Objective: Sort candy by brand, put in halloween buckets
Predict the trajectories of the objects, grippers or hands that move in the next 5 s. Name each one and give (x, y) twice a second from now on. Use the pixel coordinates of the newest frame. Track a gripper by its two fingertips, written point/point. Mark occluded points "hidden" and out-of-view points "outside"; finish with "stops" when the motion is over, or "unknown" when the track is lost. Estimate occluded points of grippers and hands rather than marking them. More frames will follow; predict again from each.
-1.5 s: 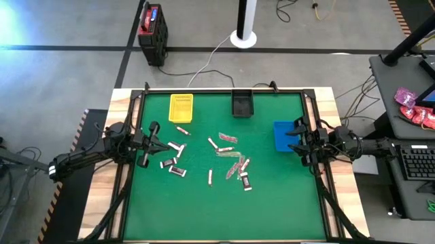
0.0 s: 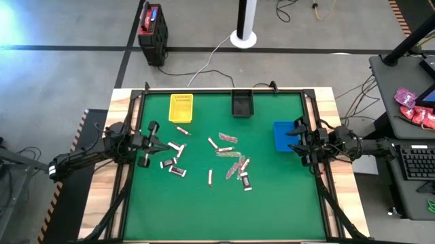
robot's left gripper: (170, 149)/(170, 149) (164, 139)/(164, 139) (165, 121)/(165, 121) (175, 132)/(175, 132) (182, 144)/(182, 144) (187, 154)/(187, 154) (181, 148)/(183, 150) (181, 148)/(185, 151) (182, 147)/(184, 149) (184, 147)/(186, 149) (187, 148)/(187, 148)
robot's right gripper: (284, 145)/(282, 135) (285, 142)/(282, 134) (274, 131)/(275, 125) (267, 130)/(270, 124) (263, 134)/(266, 128) stops

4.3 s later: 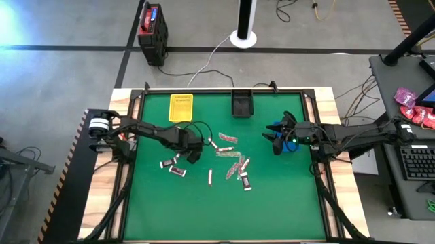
white candy roll: (181, 150) (181, 150) (184, 145) hidden hidden hidden hidden (188, 108) stops
robot's left gripper: (183, 147)/(186, 149) (185, 148)/(185, 148) (192, 143)/(192, 143) (182, 106)/(183, 107) (182, 104)/(183, 105) (183, 103)/(186, 106) (198, 121)/(199, 127) (195, 140)/(195, 147) (193, 131)/(194, 138) stops
robot's right gripper: (262, 133)/(266, 127) (262, 133)/(266, 127) (262, 133)/(266, 127) (262, 133)/(266, 127) (262, 133)/(266, 127) (262, 133)/(265, 127) (256, 138)/(258, 133) (247, 160)/(249, 152) (246, 178)/(252, 171) (244, 181)/(251, 176) (242, 182)/(248, 177)

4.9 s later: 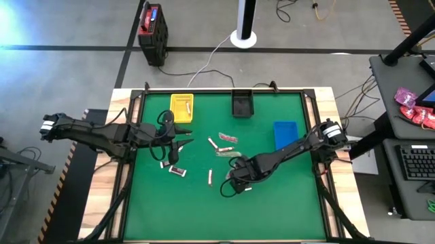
brown mini chocolate bar: (246, 182) (246, 182) (245, 181) (244, 179) (243, 178) (243, 178) (243, 178) (242, 178) (249, 164) hidden hidden
robot's right gripper: (242, 182)/(249, 177) (242, 184)/(248, 179) (245, 181)/(246, 180) (243, 177)/(244, 177) (249, 169)/(250, 169) (241, 183)/(243, 178) (240, 184)/(245, 177) (243, 182)/(245, 179) (247, 175)/(247, 174) (274, 142)/(275, 142) (284, 140)/(286, 139)

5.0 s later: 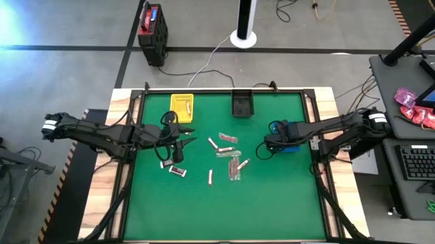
white candy roll: (213, 143) (213, 143) (213, 143) (213, 143) (213, 143) (210, 138) (205, 125) (195, 110) (179, 97) hidden hidden
robot's left gripper: (195, 131)/(197, 137) (195, 131)/(197, 137) (204, 145)/(204, 152) (213, 144)/(210, 149) (214, 140)/(212, 146) (214, 142)/(212, 146) (212, 142)/(212, 143) (190, 105)/(191, 106) (181, 101)/(181, 102) (177, 100)/(180, 103) (190, 119)/(192, 123)
robot's right gripper: (284, 140)/(286, 139) (281, 140)/(287, 136) (261, 136)/(267, 130) (260, 136)/(265, 130) (260, 136)/(265, 130) (260, 136)/(265, 130) (260, 136)/(265, 130) (260, 136)/(265, 130) (259, 136)/(264, 130) (258, 137)/(263, 131) (249, 144)/(252, 137)

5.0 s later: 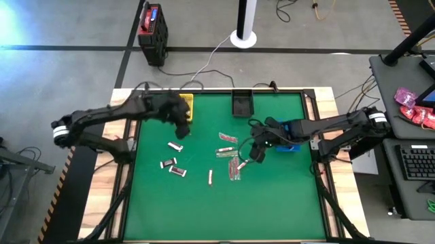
green candy in clear wrapper: (228, 154) (228, 154) (228, 154) (228, 154) (231, 150) (235, 144) (246, 106) (245, 102) (242, 102) (242, 104) (243, 106)
robot's left gripper: (190, 119)/(192, 123) (191, 150)/(191, 156) (191, 154)/(190, 160) (191, 150)/(191, 156) (191, 147)/(191, 153) (191, 144)/(192, 150) (190, 141)/(191, 147) (190, 139)/(191, 145) (190, 139)/(191, 144) (190, 139)/(191, 144) (187, 162)/(187, 167)
robot's right gripper: (249, 144)/(252, 137) (239, 155)/(241, 149) (238, 156)/(238, 150) (236, 156)/(237, 150) (236, 155)/(236, 154) (242, 147)/(242, 147) (249, 114)/(249, 114) (249, 109)/(249, 109) (244, 107)/(244, 107) (243, 107)/(245, 106) (239, 112)/(243, 107)

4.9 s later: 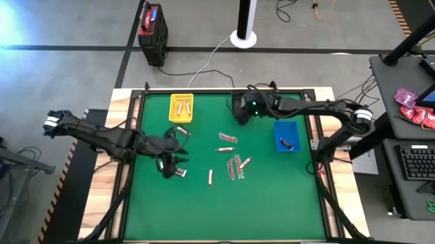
brown mini chocolate bar: (177, 171) (177, 171) hidden hidden (188, 174) (188, 174) (188, 174) (188, 174) (190, 174) (192, 173) (195, 172)
robot's left gripper: (189, 155)/(189, 161) (181, 169)/(180, 177) (179, 165)/(177, 174) (179, 168)/(178, 171) (189, 168)/(189, 170) (186, 171)/(186, 174) (188, 168)/(189, 177) (185, 169)/(188, 179) (186, 171)/(187, 174) (191, 170)/(192, 174) (195, 170)/(194, 174)
robot's right gripper: (239, 109)/(244, 105) (239, 126)/(243, 120) (239, 129)/(242, 123) (238, 130)/(242, 125) (236, 141)/(239, 134) (236, 151)/(238, 145) (236, 152)/(237, 146) (235, 153)/(236, 147) (234, 152)/(235, 147) (227, 161)/(227, 155) (206, 170)/(205, 164)

